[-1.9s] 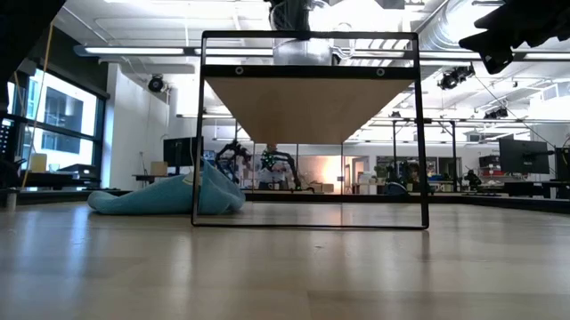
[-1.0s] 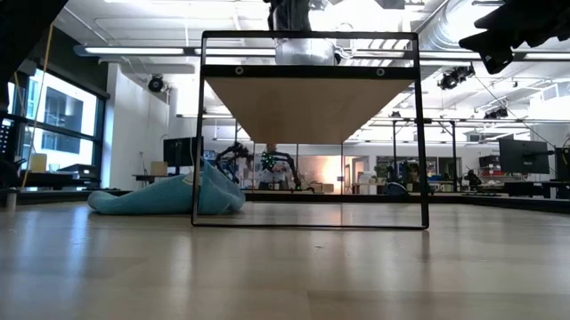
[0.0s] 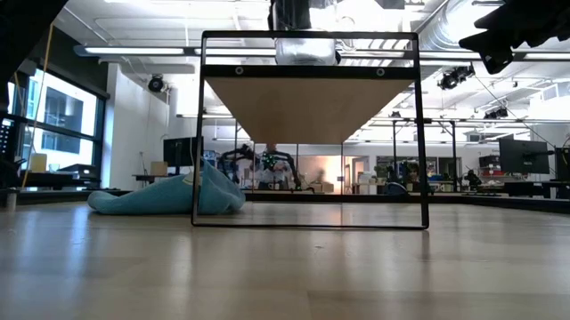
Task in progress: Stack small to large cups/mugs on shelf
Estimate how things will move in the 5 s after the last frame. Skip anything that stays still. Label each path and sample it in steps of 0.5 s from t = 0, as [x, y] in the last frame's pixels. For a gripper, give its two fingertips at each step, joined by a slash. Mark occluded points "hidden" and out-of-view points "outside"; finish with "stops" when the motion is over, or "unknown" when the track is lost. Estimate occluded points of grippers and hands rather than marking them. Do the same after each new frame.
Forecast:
left gripper: [285, 31]/[299, 29] [285, 29]/[299, 28] [288, 33]/[301, 32] [290, 37]/[304, 36] [291, 39]/[305, 38] [292, 40]/[305, 39] [292, 41]/[305, 40] [292, 41]/[305, 40] [292, 41]/[306, 40] stops

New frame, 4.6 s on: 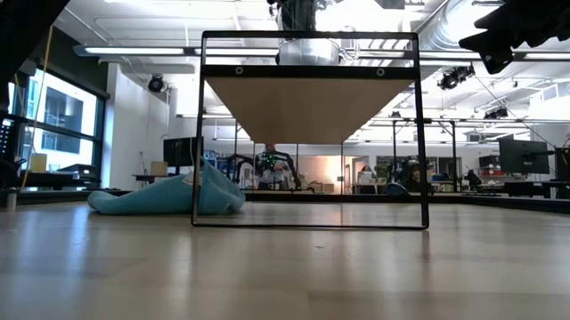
left gripper: [291, 41]/[308, 40] [291, 38]/[310, 38] [291, 36]/[312, 35] [291, 27]/[316, 25] [289, 12]/[321, 9] outside outside outside outside outside outside
right gripper: [459, 43]/[474, 23] [459, 43]/[474, 23] [459, 43]/[474, 23] [459, 43]/[474, 23] [458, 44]/[472, 24] [456, 47]/[467, 28] [452, 36]/[462, 16] [448, 12]/[460, 0] [451, 3]/[463, 0] stops

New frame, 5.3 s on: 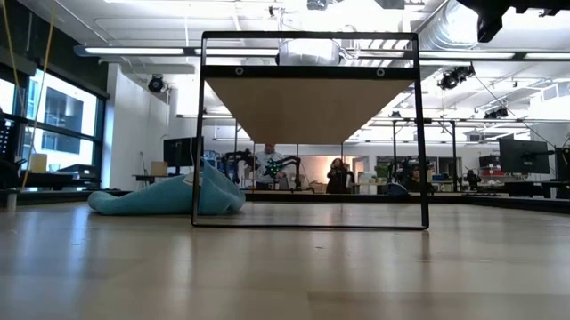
left gripper: outside outside [125, 25]/[114, 17] [127, 30]/[116, 23] [125, 36]/[115, 28] [122, 36]/[111, 29] [115, 25]/[104, 20] [102, 14]/[91, 9] [104, 22]/[93, 16] [112, 21]/[102, 16] [132, 8]/[124, 6]
right gripper: [452, 0]/[464, 0] [444, 17]/[456, 8] [437, 34]/[449, 15] [437, 14]/[450, 0] [439, 7]/[455, 0] [440, 4]/[457, 0] stops

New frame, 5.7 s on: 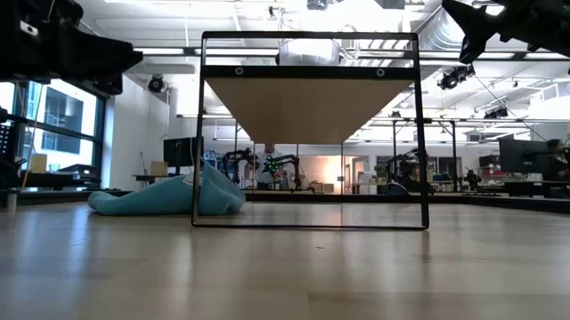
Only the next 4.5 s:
left gripper: [143, 56]/[134, 45] [143, 64]/[132, 55] stops
right gripper: [441, 2]/[458, 0] [441, 2]/[458, 0] [454, 0]/[471, 0] [461, 0]/[478, 0] [473, 0]/[490, 0] [478, 0]/[495, 0] [475, 0]/[493, 0] [465, 9]/[488, 4] [455, 46]/[478, 28] [445, 75]/[462, 60]

